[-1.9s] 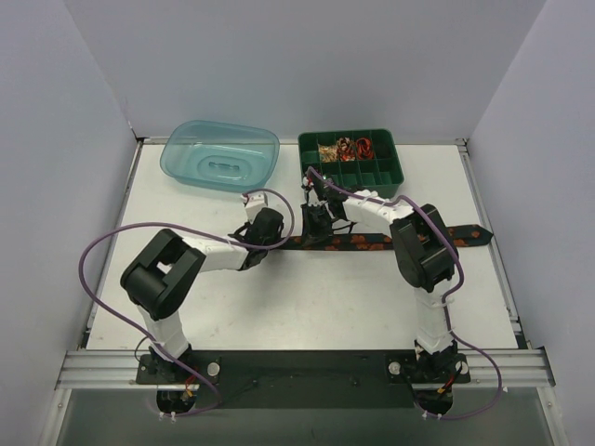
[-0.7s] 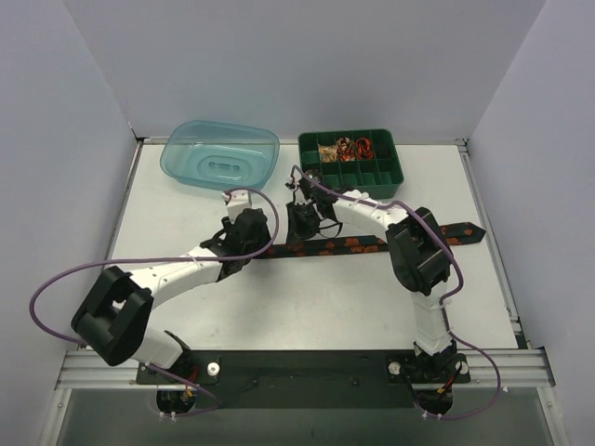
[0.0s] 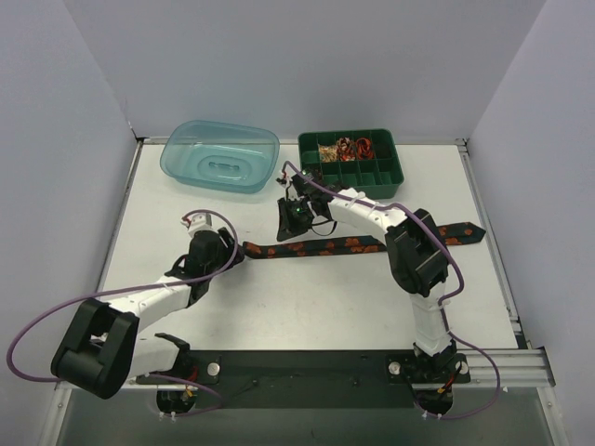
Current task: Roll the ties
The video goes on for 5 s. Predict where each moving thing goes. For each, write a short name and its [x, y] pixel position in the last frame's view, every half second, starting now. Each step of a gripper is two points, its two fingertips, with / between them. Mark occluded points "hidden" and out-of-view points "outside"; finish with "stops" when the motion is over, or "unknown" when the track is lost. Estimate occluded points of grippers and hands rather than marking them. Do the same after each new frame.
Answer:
dark tie with orange flowers: [368, 244] [368, 244] [369, 244] [371, 243] [373, 242] [376, 242] [382, 241] [387, 241] stops
left gripper: [238, 243]/[242, 258] [243, 244]/[246, 257] [245, 247]/[246, 255] [252, 238]/[250, 247] [264, 235]/[259, 247] [276, 232]/[269, 248] [298, 234]/[290, 249] [312, 237]/[302, 250] [308, 238]/[298, 250] [302, 238]/[293, 249] [291, 238]/[285, 247]
right gripper: [278, 239]/[284, 240] [278, 239]/[284, 240] [279, 240]/[285, 241] [285, 245]/[292, 247] [296, 242]/[308, 244] [305, 240]/[325, 242] [318, 237]/[343, 240] [325, 237]/[351, 239] [324, 239]/[350, 240] stops

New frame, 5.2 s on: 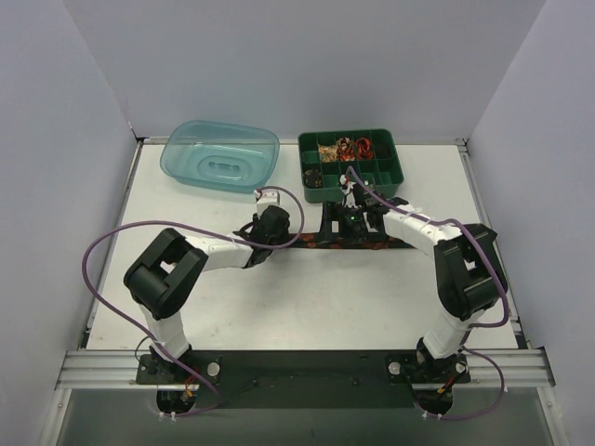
dark tie with orange flowers: [387, 241] [387, 241] [387, 241] [387, 240] [388, 240] [385, 241] [378, 242] [374, 242] stops
left gripper: [285, 237]/[282, 245] [283, 236]/[280, 244] [282, 236]/[279, 244] [283, 235]/[280, 244] [284, 234]/[281, 243] [281, 236]/[279, 246] [275, 236]/[273, 251] [262, 231]/[260, 248] [250, 236]/[250, 251] [253, 240]/[252, 251] [254, 242]/[251, 250]
right gripper: [320, 242]/[346, 242] [319, 242]/[345, 242] [318, 243]/[344, 244] [317, 243]/[343, 244] [316, 243]/[342, 244] [311, 241]/[338, 242] [301, 237]/[328, 238] [289, 238]/[315, 237] [281, 240]/[307, 238] [281, 242]/[300, 241] [278, 243]/[288, 243]

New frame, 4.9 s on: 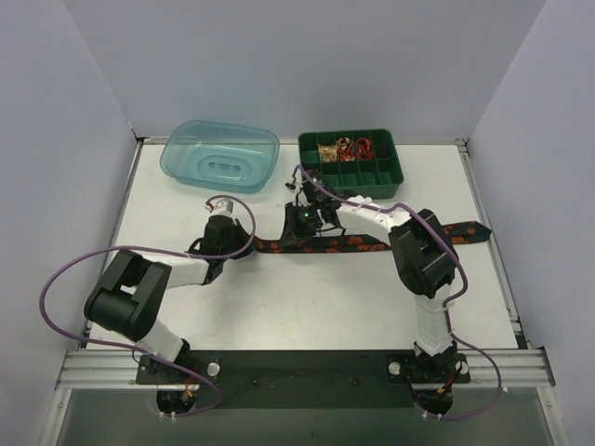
right gripper: [281, 244]/[291, 244] [270, 238]/[278, 239] [268, 242]/[276, 243] [260, 244]/[267, 245] [255, 242]/[263, 244] [255, 242]/[263, 244] [257, 243]/[264, 245] [262, 244]/[269, 245] stops

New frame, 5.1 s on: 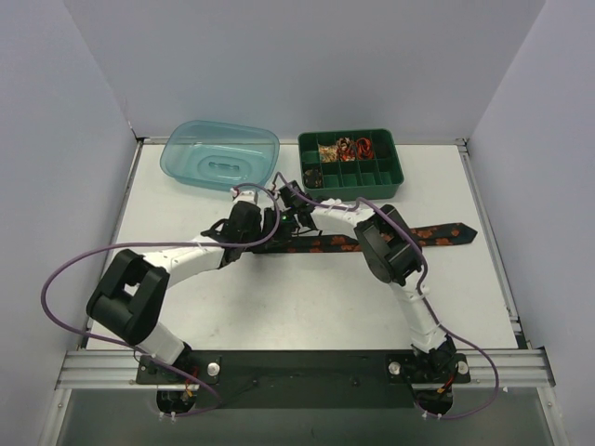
left gripper: [261, 239]/[258, 250] [265, 238]/[260, 250] [271, 237]/[267, 250] [275, 238]/[271, 251] [273, 240]/[270, 252] [271, 243]/[267, 252] [273, 243]/[269, 253] [270, 239]/[265, 253] [260, 236]/[256, 249] stops
right gripper: [262, 242]/[270, 244] [276, 242]/[283, 244] [283, 240]/[291, 242] [283, 239]/[291, 241] [282, 236]/[289, 238] [280, 233]/[287, 235] [277, 243]/[284, 245] [278, 244]/[285, 246] [277, 244]/[285, 245] [278, 240]/[285, 242] [279, 237]/[287, 239]

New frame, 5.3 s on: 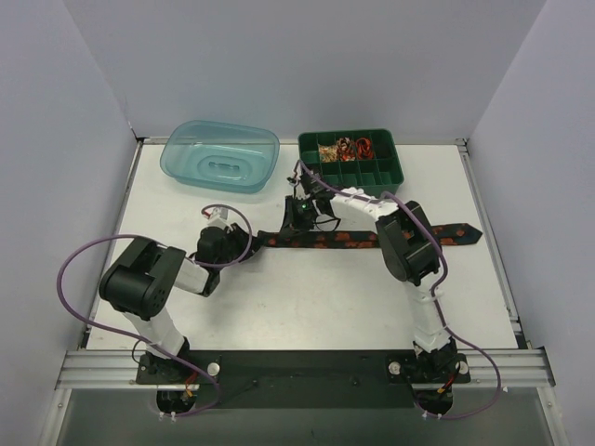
left gripper: [260, 240]/[256, 248] [258, 237]/[254, 245] [256, 234]/[252, 241] [260, 232]/[256, 240] [265, 229]/[260, 239] [269, 227]/[264, 239] [271, 227]/[266, 239] [276, 226]/[271, 238] [285, 227]/[279, 240] [293, 229]/[286, 243] [298, 230]/[292, 244]
right gripper: [280, 235]/[287, 237] [278, 230]/[285, 232] [274, 231]/[282, 233] [273, 231]/[280, 233] [272, 230]/[280, 232] [272, 230]/[280, 232] [277, 231]/[284, 233] [285, 227]/[293, 229] [290, 227]/[297, 229] [294, 227]/[302, 229] [297, 227]/[305, 229]

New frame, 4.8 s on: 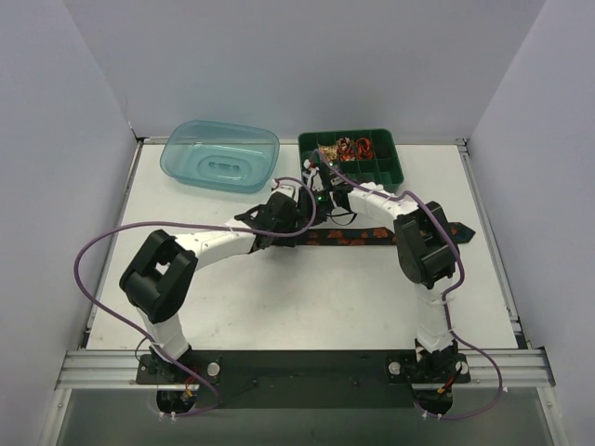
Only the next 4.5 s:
left gripper: [298, 230]/[292, 244] [298, 230]/[292, 244] [296, 225]/[290, 242] [295, 223]/[290, 241] [290, 220]/[285, 237] [287, 221]/[280, 234] [286, 223]/[280, 234] [285, 226]/[281, 235] [284, 227]/[281, 235] [292, 219]/[282, 228]

